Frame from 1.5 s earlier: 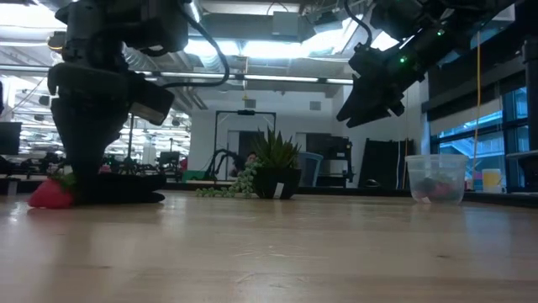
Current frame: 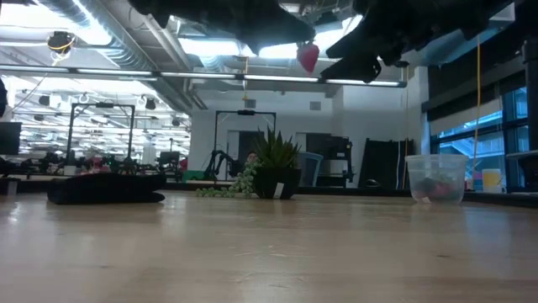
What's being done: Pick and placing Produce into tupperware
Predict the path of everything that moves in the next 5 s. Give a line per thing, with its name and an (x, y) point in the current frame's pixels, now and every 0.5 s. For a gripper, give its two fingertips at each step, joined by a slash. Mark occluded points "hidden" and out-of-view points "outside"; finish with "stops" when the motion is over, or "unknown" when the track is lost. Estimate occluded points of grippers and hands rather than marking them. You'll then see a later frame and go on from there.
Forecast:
red strawberry: (308, 56) (310, 51) (312, 47) (314, 43) (314, 40) (316, 47) (337, 78) (394, 105) (435, 132) (435, 157) (433, 163)
robot's left gripper: (314, 35)/(314, 35) (319, 17)/(319, 17) (319, 15)/(319, 15) (319, 15)/(319, 15) (319, 17)/(319, 17) (319, 18)/(319, 17) (301, 62)/(302, 55) (263, 115)/(264, 109) (257, 121)/(257, 115) stops
robot's right gripper: (329, 56)/(323, 77) (315, 34)/(310, 57) (301, 34)/(298, 55) (301, 34)/(298, 51) (301, 31)/(299, 40) (301, 31)/(299, 41) (315, 81)/(318, 86) (387, 112)/(395, 115) (420, 143)/(430, 144) (423, 167)/(433, 167) (419, 169)/(430, 168)

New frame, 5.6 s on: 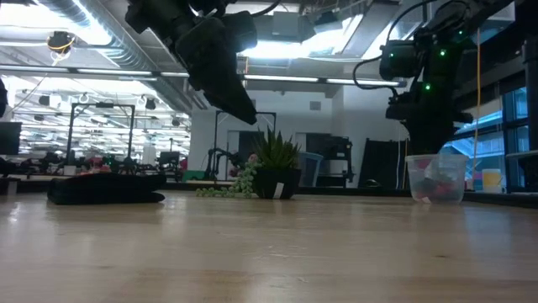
red strawberry: (426, 159) (429, 159) (431, 158) (431, 159) (431, 159) (431, 160) (430, 171) (430, 182) stops
robot's left gripper: (255, 122)/(254, 117) (248, 125)/(247, 120) (248, 125)/(246, 119) (248, 125)/(246, 119) (248, 125)/(246, 119) (248, 125)/(246, 119) (245, 126)/(243, 121) (223, 112)/(219, 107) (193, 135)/(189, 131) (141, 145)/(133, 132) outside
robot's right gripper: (417, 160)/(428, 159) (424, 155)/(435, 154) (424, 155)/(435, 154) (424, 155)/(435, 154) (424, 155)/(435, 154) (423, 155)/(435, 154) (416, 155)/(439, 154) (341, 113)/(356, 122) (307, 89)/(315, 103) (286, 123)/(289, 126) (279, 130)/(282, 132)

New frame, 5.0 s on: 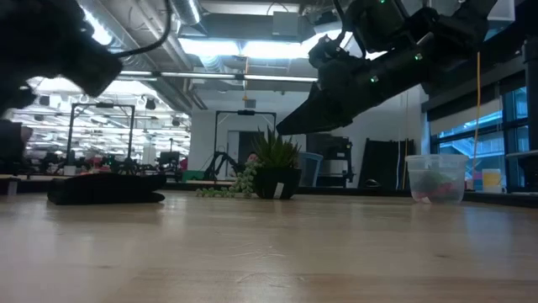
robot's left gripper: outside outside outside outside outside outside (42, 211)/(42, 210) (266, 83)/(268, 80) (283, 60)/(284, 56) stops
robot's right gripper: (279, 130)/(282, 132) (278, 131)/(282, 133) (278, 132)/(282, 134) (278, 132)/(282, 134) (278, 132)/(282, 134) (278, 131)/(282, 133) (278, 122)/(282, 125) (277, 93)/(279, 99) (274, 78)/(275, 85) (274, 81)/(275, 83) (275, 83)/(275, 83)

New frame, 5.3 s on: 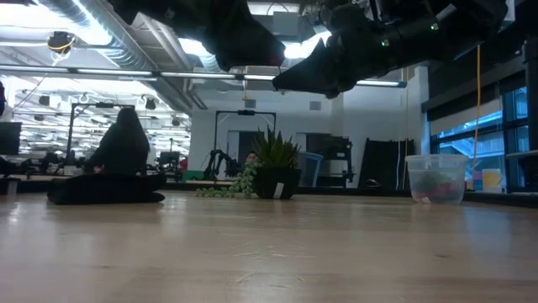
dark red cherry: (277, 59) (286, 77) (372, 108) (396, 130) (420, 151) (424, 156) (423, 155) (423, 174) stops
robot's left gripper: (283, 62)/(285, 53) (268, 40)/(271, 30) (244, 82)/(248, 76) (241, 88)/(244, 82) (241, 88)/(244, 82) (241, 88)/(244, 82) (241, 88)/(244, 82) (239, 91)/(241, 86) (203, 124)/(196, 119) (88, 166)/(75, 156) outside
robot's right gripper: (275, 84)/(275, 84) (287, 99)/(287, 99) (380, 118)/(380, 118) (423, 143)/(423, 143) (442, 163)/(442, 163) (438, 162)/(438, 162) (437, 162)/(437, 162) (431, 159)/(437, 160) (354, 99)/(359, 103) (320, 80)/(322, 86) (305, 109)/(308, 114)

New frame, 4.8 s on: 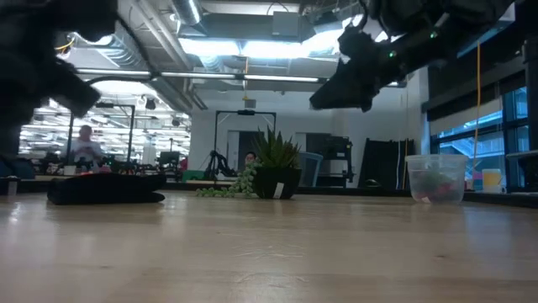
robot's left gripper: outside outside outside outside outside outside outside outside outside outside (143, 128)/(141, 131)
robot's right gripper: (312, 101)/(315, 106) (301, 120)/(305, 124) (301, 121)/(304, 125) (301, 121)/(304, 125) (301, 121)/(304, 125) (301, 121)/(304, 125) (301, 121)/(304, 125) (301, 121)/(304, 125) (301, 121)/(304, 125) (301, 122)/(305, 126) (294, 101)/(297, 113)

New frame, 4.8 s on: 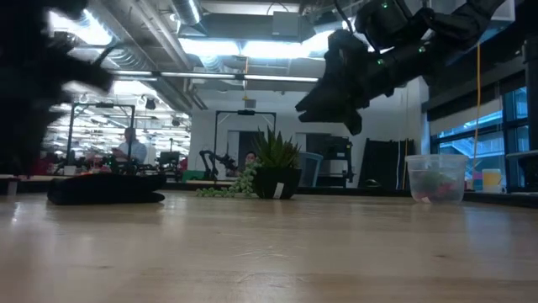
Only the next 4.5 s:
small red berry: (37, 167) (211, 84) (263, 62) (269, 80) (272, 76) (280, 67) (286, 59) (285, 60) (282, 64) (280, 66)
robot's left gripper: (36, 174)/(29, 178) (222, 87)/(222, 91) (268, 70)/(268, 73) (274, 85)/(273, 90) (274, 84)/(274, 89) (284, 70)/(285, 74) (292, 59)/(293, 63) (293, 59)/(293, 63) (291, 66)/(291, 70) (286, 72)/(287, 77)
robot's right gripper: (298, 111)/(301, 120) (286, 82)/(288, 94) (280, 65)/(282, 78) (282, 69)/(287, 94) (279, 58)/(283, 85) (278, 57)/(282, 83) (277, 50)/(280, 77) (278, 58)/(279, 71) (280, 69)/(282, 81) (286, 87)/(289, 97)

